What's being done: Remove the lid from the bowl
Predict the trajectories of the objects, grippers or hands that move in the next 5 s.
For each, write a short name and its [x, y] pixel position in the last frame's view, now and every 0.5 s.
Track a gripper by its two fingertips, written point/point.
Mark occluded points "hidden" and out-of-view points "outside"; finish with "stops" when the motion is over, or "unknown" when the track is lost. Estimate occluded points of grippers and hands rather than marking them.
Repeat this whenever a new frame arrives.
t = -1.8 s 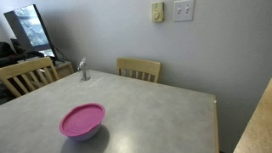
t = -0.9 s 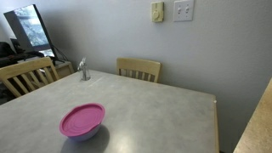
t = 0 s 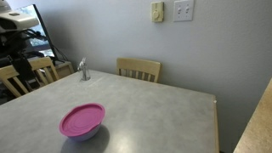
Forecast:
gripper: [37, 86]/[30, 76] [51, 92]/[44, 81] [53, 95]/[47, 84] [67, 104]/[58, 96] [74, 109]/[62, 102] [75, 108]/[63, 101] [75, 110]/[63, 103] [77, 113]/[65, 107] [76, 115]/[68, 110] [74, 113]/[72, 112] [74, 113]/[73, 112]

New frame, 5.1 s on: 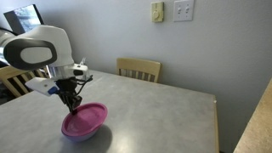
pink plastic lid: [85, 119] [87, 114] [91, 107] [99, 98] [108, 94] [116, 107] [125, 119] [132, 130] [135, 134] stops
gripper: [75, 113]/[73, 112] [76, 109]/[74, 108] [79, 102]/[78, 102] [86, 92]/[84, 92] [97, 87]/[96, 87] [111, 93]/[109, 92] [116, 107]/[114, 106] [121, 119]/[120, 118] [123, 124]/[122, 122] [127, 123]/[120, 117] [115, 114]/[104, 104]

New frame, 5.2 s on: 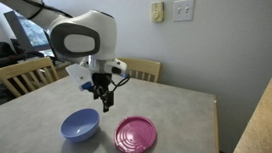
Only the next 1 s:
gripper: [106, 111]/[97, 100] [91, 105]/[83, 93] [80, 102]/[74, 90]

